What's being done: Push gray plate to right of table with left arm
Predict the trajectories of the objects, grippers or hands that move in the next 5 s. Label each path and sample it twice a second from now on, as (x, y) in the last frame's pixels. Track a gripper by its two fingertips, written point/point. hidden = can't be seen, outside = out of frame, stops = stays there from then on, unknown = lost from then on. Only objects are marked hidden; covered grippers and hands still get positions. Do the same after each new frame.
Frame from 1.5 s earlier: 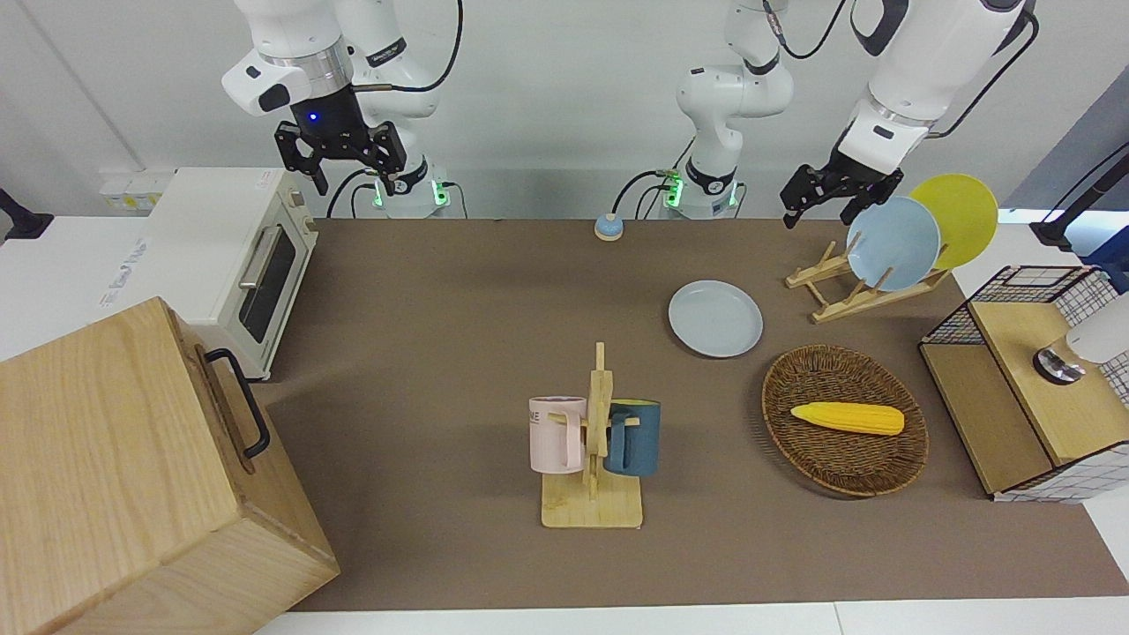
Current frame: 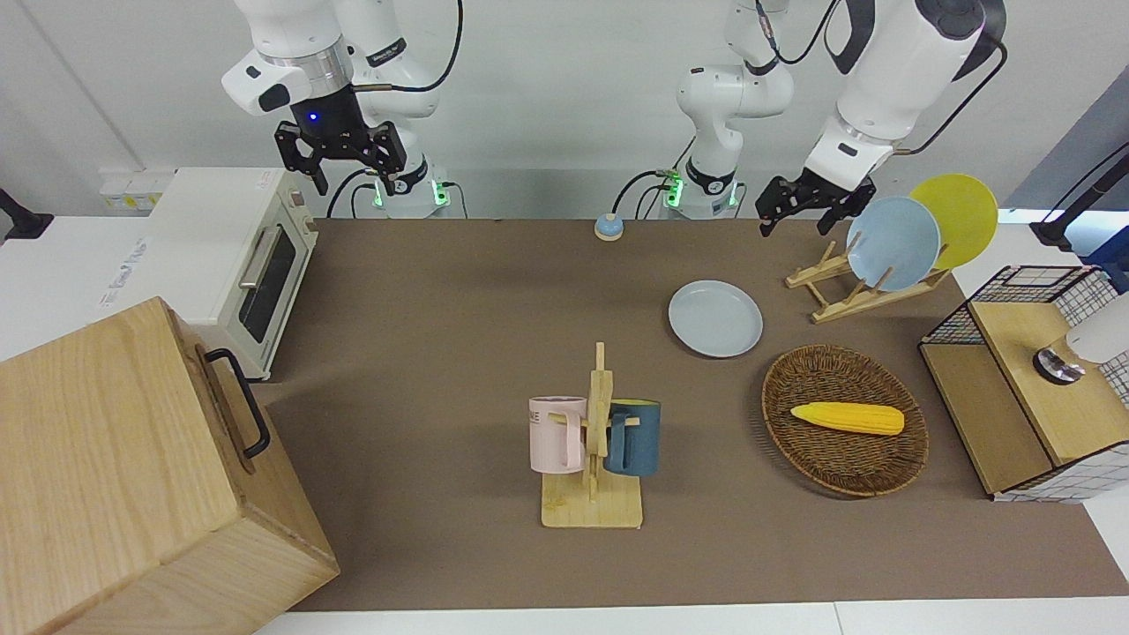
gray plate: (714, 317) (714, 317) (714, 317) (714, 317) (714, 317) (714, 317) (714, 317) (711, 309) (700, 309) (666, 308) (627, 306)
robot's left gripper: (768, 230)/(821, 228) (746, 268)/(794, 264) (741, 283)/(785, 279) (741, 297)/(781, 292) (736, 300)/(769, 295) (734, 300)/(764, 295) (744, 301)/(751, 300) (747, 301)/(748, 301) (730, 301)/(731, 300) (705, 299)/(706, 299) (660, 296)/(661, 295)

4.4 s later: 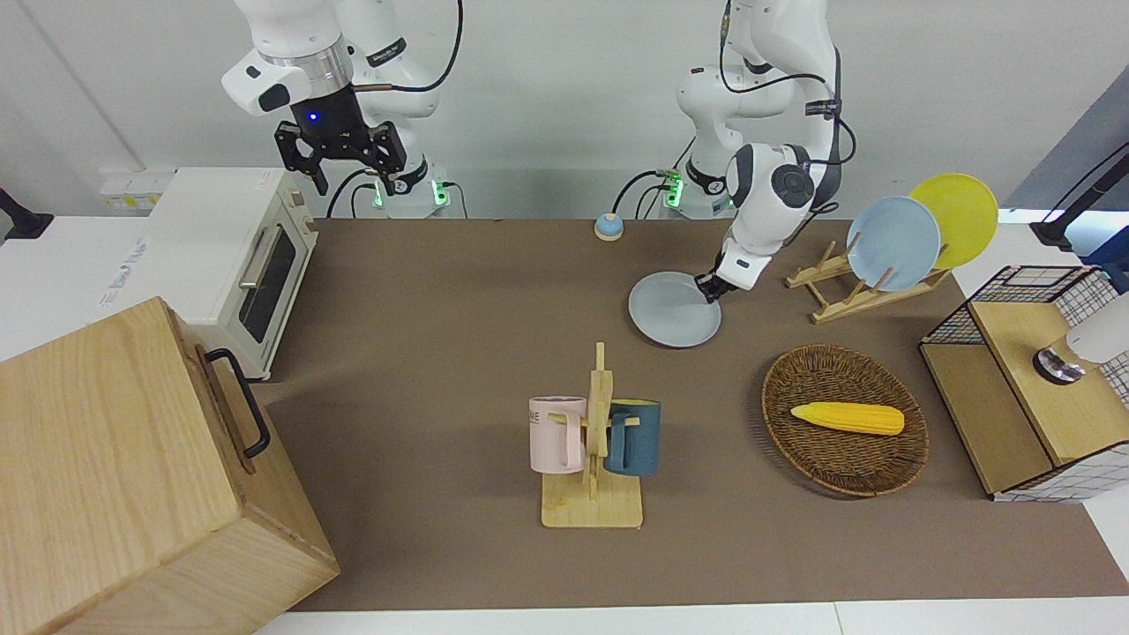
gray plate: (674, 309) (635, 307) (596, 305) (557, 300) (550, 300) (530, 300) (511, 300) (495, 302) (485, 303) stops
robot's left gripper: (710, 299)/(711, 299) (671, 296)/(673, 296) (630, 292)/(631, 292) (591, 287)/(593, 287) (573, 288)/(574, 288) (546, 287)/(548, 286) (525, 287)/(527, 287) (513, 294)/(534, 288) (519, 286)/(554, 274) (581, 273)/(618, 259) (664, 280)/(707, 272)

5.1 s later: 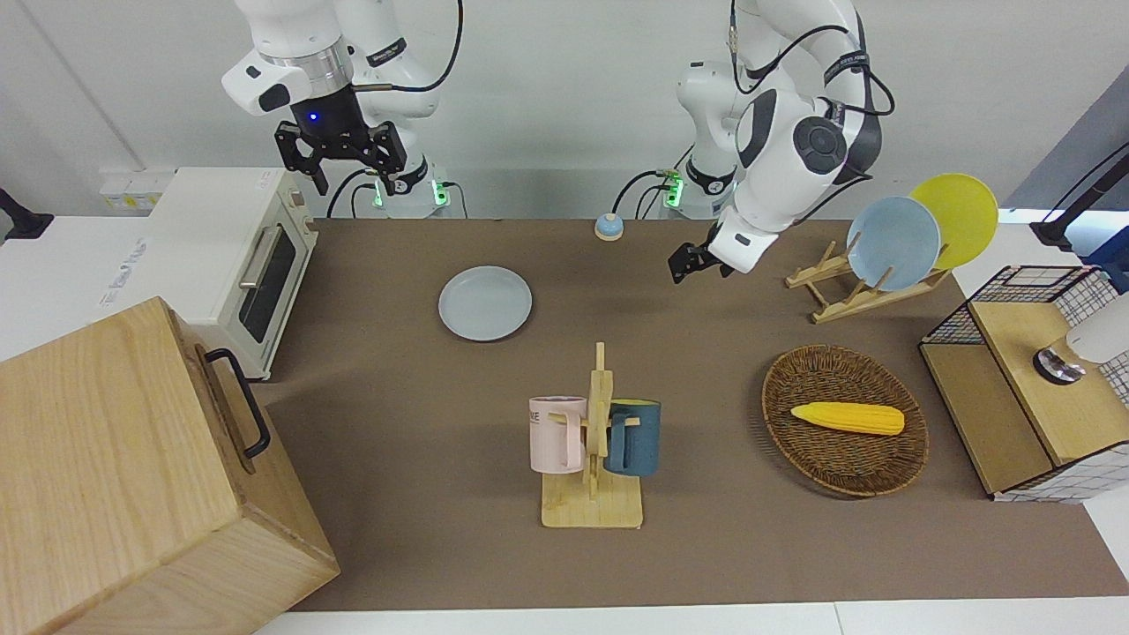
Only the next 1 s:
robot's left gripper: (681, 279)/(725, 273) (725, 247)/(776, 246) (763, 216)/(819, 221)

